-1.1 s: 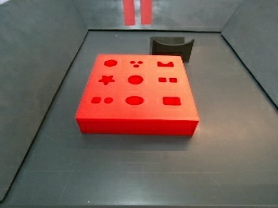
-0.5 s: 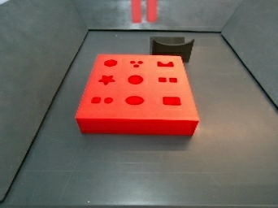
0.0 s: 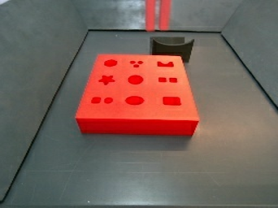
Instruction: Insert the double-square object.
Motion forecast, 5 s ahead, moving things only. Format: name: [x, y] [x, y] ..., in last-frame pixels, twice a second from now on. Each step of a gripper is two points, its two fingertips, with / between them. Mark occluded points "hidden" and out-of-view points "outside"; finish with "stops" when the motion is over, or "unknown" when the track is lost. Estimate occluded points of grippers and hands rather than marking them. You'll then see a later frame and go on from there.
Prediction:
red double-square peg: [159, 3] [176, 14] [171, 28] [172, 42] [173, 48] [174, 51] [172, 52] [171, 55] [170, 57] stops
gripper: outside outside [183, 9]/[162, 9] [180, 27]/[161, 27] [189, 30]/[170, 31] [185, 35]/[165, 35] [183, 36]/[164, 36] [182, 40]/[163, 40] [182, 43]/[163, 43] [186, 44]/[167, 45] [178, 45]/[160, 45]

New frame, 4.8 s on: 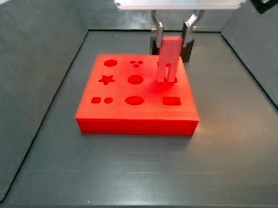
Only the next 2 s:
red double-square peg: [169, 59] [170, 59] [172, 60] [169, 70] [167, 76]
gripper: [180, 45]/[161, 45] [180, 44]/[162, 45] [182, 46]/[163, 47] [178, 58]/[161, 58] [176, 67]/[160, 67]

